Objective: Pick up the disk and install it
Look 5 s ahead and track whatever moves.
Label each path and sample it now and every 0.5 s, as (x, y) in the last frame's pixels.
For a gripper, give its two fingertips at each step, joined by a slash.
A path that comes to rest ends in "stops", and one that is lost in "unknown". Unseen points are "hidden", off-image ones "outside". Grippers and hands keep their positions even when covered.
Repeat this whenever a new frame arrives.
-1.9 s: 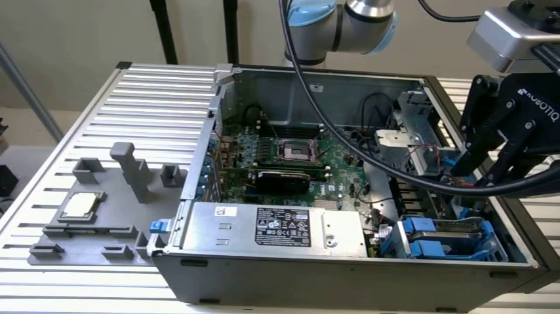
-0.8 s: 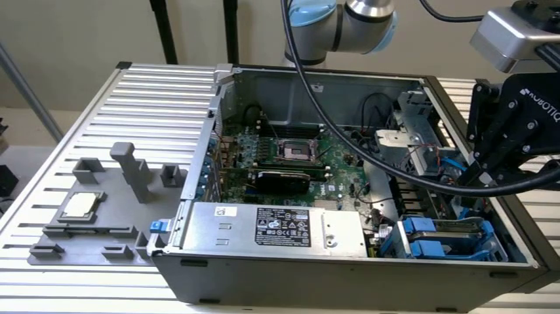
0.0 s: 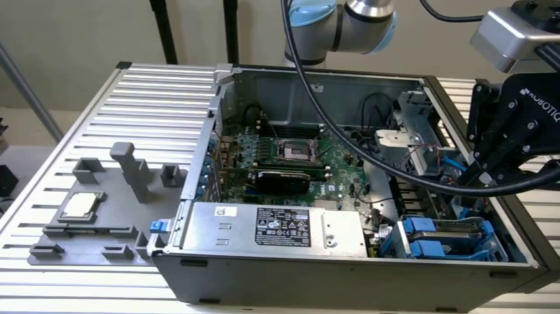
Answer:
black Robotiq gripper: (458, 181)/(463, 186) (464, 183)/(469, 188) (470, 185)/(475, 190) (476, 188)/(480, 192) (472, 191)/(476, 195) (467, 194)/(472, 198) (463, 197)/(467, 202) (459, 198)/(464, 203) (455, 199)/(460, 203) (452, 199)/(457, 204) (453, 198)/(461, 209)

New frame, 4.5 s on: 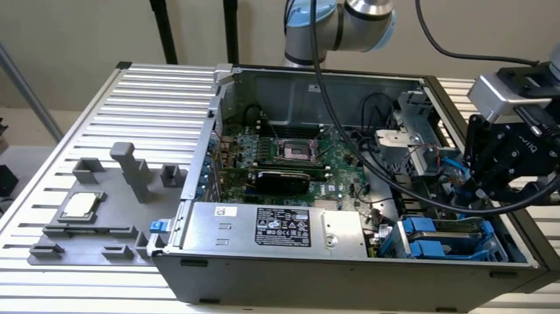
black Robotiq gripper: (452, 199)/(457, 204) (453, 198)/(461, 209) (454, 198)/(466, 213) (455, 197)/(471, 218) (456, 197)/(475, 222) (458, 199)/(477, 224) (459, 200)/(478, 226) (461, 202)/(480, 228) (462, 203)/(482, 229) (466, 209)/(482, 228) (473, 215)/(479, 223)

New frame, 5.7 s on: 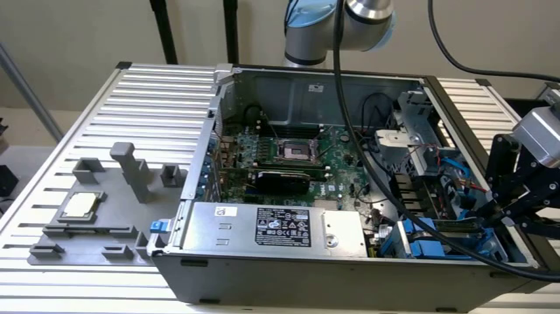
black power connector with red wires: (482, 199) (482, 199) (483, 199) (485, 198) (484, 198) (482, 199) (479, 199) (476, 199) (467, 199) (458, 199) (454, 199)
black Robotiq gripper: (473, 215)/(479, 223) (470, 212)/(483, 227) (473, 209)/(487, 225) (477, 207)/(490, 222) (474, 209)/(488, 224) (471, 211)/(485, 226) (468, 213)/(479, 225) (465, 215)/(473, 223) (458, 213)/(465, 222) (451, 212)/(457, 221) (448, 213)/(454, 221)

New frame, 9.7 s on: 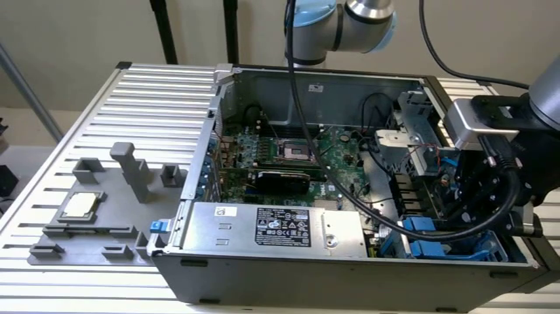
black Robotiq gripper: (438, 215)/(444, 222) (439, 214)/(445, 222) (440, 214)/(446, 221) (441, 213)/(447, 221) (441, 211)/(448, 219) (440, 206)/(446, 214) (432, 203)/(438, 211) (424, 201)/(431, 208) stops

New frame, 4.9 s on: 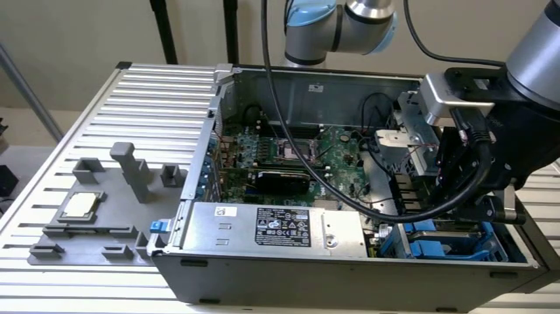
black Robotiq gripper: (424, 201)/(431, 208) (428, 196)/(434, 204) (432, 191)/(438, 199) (436, 187)/(442, 195) (441, 184)/(447, 192) (448, 183)/(454, 191) (449, 184)/(455, 192) (447, 188)/(453, 196) (445, 190)/(451, 198) (444, 191)/(450, 199) (439, 192)/(445, 199)

